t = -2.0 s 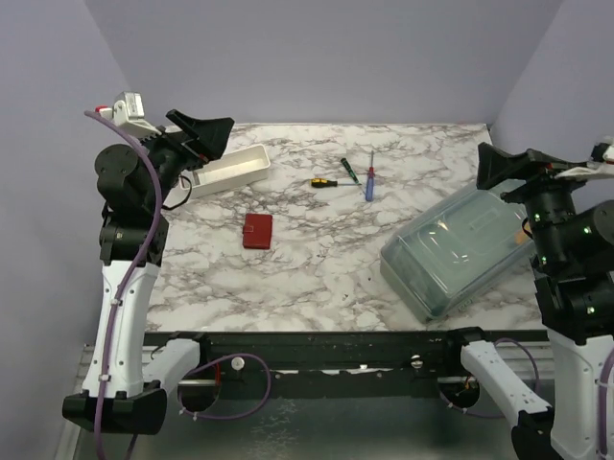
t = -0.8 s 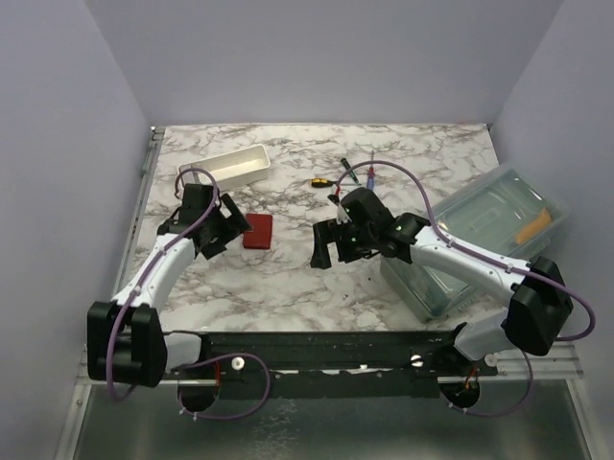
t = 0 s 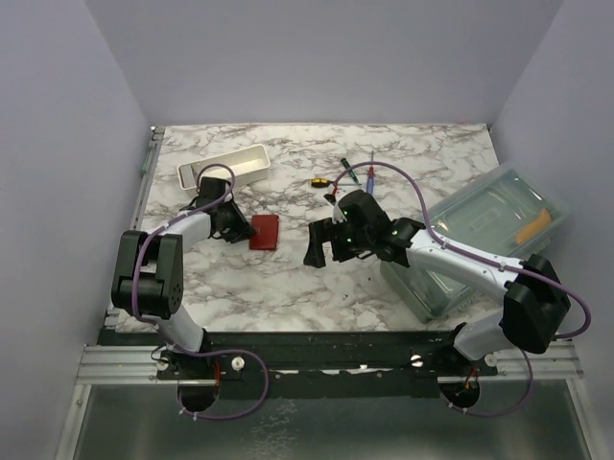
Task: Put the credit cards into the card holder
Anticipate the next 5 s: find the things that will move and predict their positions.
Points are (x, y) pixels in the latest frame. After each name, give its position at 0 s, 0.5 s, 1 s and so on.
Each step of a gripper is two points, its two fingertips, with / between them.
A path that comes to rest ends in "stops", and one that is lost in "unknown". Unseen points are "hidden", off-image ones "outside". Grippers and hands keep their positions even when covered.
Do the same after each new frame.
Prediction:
red card holder: (264, 232) (293, 243) (316, 261) (320, 267) (323, 267) (289, 267) stops
robot's left gripper: (251, 235)/(255, 231) (279, 232)/(279, 232) (296, 241)/(317, 240) (247, 237)/(276, 224) (227, 238)/(258, 227) (234, 241)/(263, 231) (251, 250)/(276, 239) (276, 260)/(276, 259) (276, 269)/(276, 269) stops
robot's right gripper: (305, 261)/(331, 253) (312, 256)/(340, 250) (326, 245)/(358, 243) (301, 257)/(333, 265) (310, 266)/(325, 269) (294, 271)/(297, 271) (301, 269)/(315, 270) (281, 260)/(293, 258) (287, 265)/(296, 264) (313, 260)/(313, 260) (283, 264)/(300, 260)

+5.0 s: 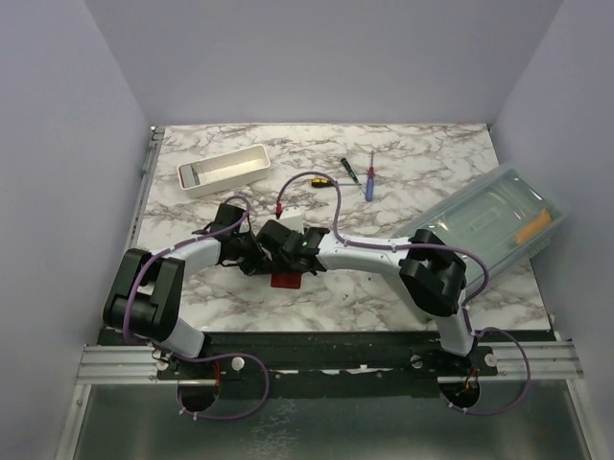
red card holder: (287, 269) (287, 269) (285, 269) (284, 269) (283, 270) (282, 270) (291, 267) (296, 265) (303, 265) stops
robot's left gripper: (276, 268)/(276, 268) (276, 268)/(276, 268) (276, 269)/(276, 269) (274, 268)/(274, 267) (266, 265)/(282, 253) (270, 268)/(292, 259) (278, 266)/(306, 261) (284, 270)/(309, 266) (282, 267)/(306, 264) (280, 265)/(308, 262) (288, 275)/(318, 274)
robot's right gripper: (282, 264)/(300, 260) (288, 265)/(297, 263) (305, 261)/(305, 261) (317, 269)/(340, 266) (300, 253)/(318, 253) (314, 269)/(314, 269) (311, 255)/(311, 255) (313, 256)/(313, 256) (320, 259)/(320, 259) (326, 262)/(326, 262) (326, 262)/(326, 262)

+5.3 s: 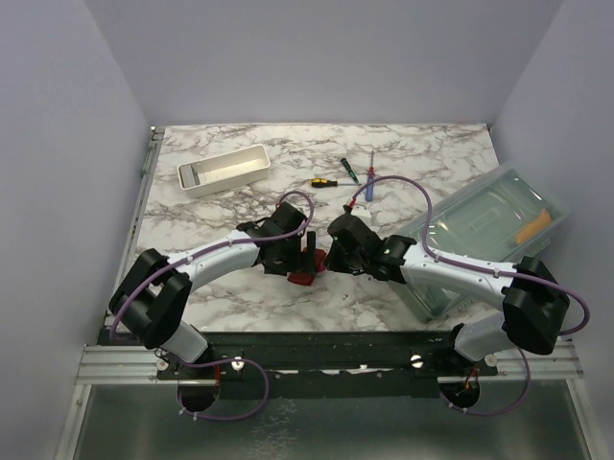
robot's left gripper: (288, 273)/(315, 272) (286, 263)/(306, 262) (281, 254)/(291, 252) (290, 255)/(290, 255) (287, 257)/(287, 257) (272, 273)/(272, 273) (269, 276)/(274, 272) (265, 274)/(277, 265) (282, 258)/(284, 256) (291, 253)/(292, 252) (294, 251)/(295, 250)
robot's right gripper: (326, 262)/(326, 262) (329, 265)/(329, 265) (345, 274)/(345, 274) (327, 260)/(337, 259) (305, 244)/(313, 244) (312, 268)/(316, 268) (304, 264)/(309, 264) (282, 271)/(284, 271) (284, 267)/(287, 267) (292, 266)/(292, 266) (285, 274)/(291, 275)

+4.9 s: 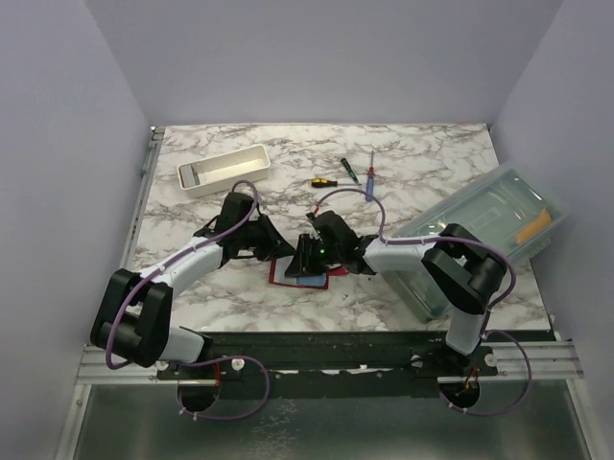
robot's left gripper: (294, 251)/(295, 250) (296, 253)/(297, 253) (289, 263)/(289, 263) (284, 267)/(284, 267) (296, 252)/(296, 252) (283, 270)/(283, 270) (287, 255)/(289, 254) (278, 238)/(286, 232) (267, 246)/(276, 239) (282, 256)/(288, 251) (290, 256)/(297, 250)
robot's right gripper: (286, 274)/(291, 274) (283, 277)/(295, 279) (305, 269)/(311, 270) (312, 272)/(315, 272) (306, 263)/(310, 263) (314, 272)/(317, 272) (307, 267)/(314, 267) (296, 268)/(303, 267) (280, 273)/(282, 273) (285, 269)/(292, 269) (299, 269)/(306, 269)

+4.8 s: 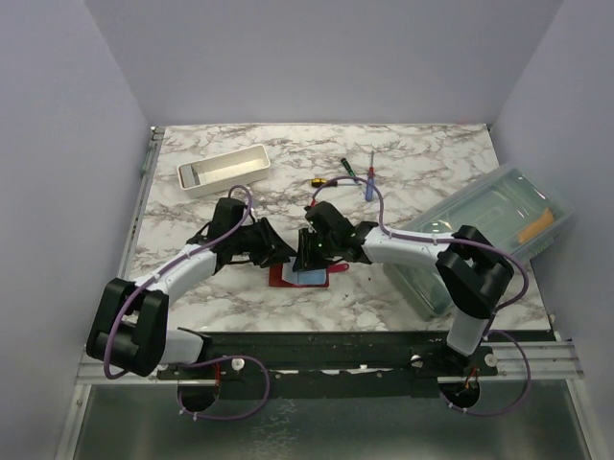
robot's left gripper: (290, 257)/(295, 252) (290, 249)/(299, 241) (276, 244)/(288, 235) (281, 257)/(285, 254) (285, 262)/(287, 260) (282, 265)/(282, 265) (282, 265)/(282, 265) (282, 264)/(282, 264) (281, 264)/(281, 264) (286, 251)/(289, 249) (243, 189)/(268, 176)
robot's right gripper: (294, 269)/(300, 269) (305, 271)/(312, 271) (287, 268)/(292, 268) (280, 273)/(283, 273) (287, 272)/(291, 272) (298, 274)/(301, 274) (291, 268)/(294, 268) (292, 263)/(296, 263) (297, 266)/(302, 266) (300, 261)/(305, 261) (306, 260)/(312, 259)

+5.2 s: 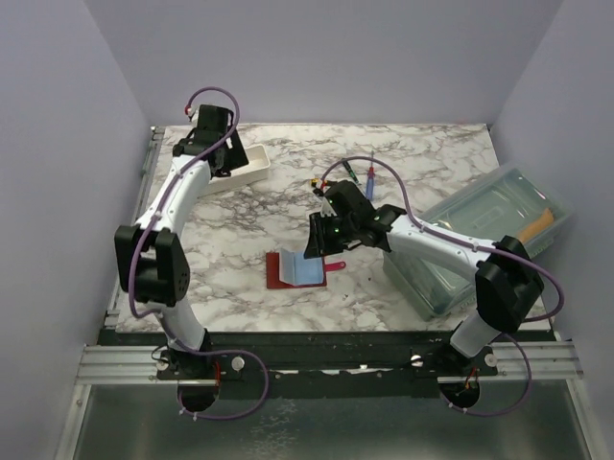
robot's left gripper: (207, 174)/(237, 162) (176, 162)/(203, 155) (172, 178)/(197, 173) (169, 181)/(195, 176) (173, 187)/(197, 183) (174, 187)/(193, 184) (174, 180)/(184, 178) (176, 180)/(185, 178) (179, 177)/(193, 174) (176, 181)/(194, 179) (179, 181)/(188, 180)
robot's right gripper: (305, 256)/(311, 255) (314, 249)/(320, 248) stops

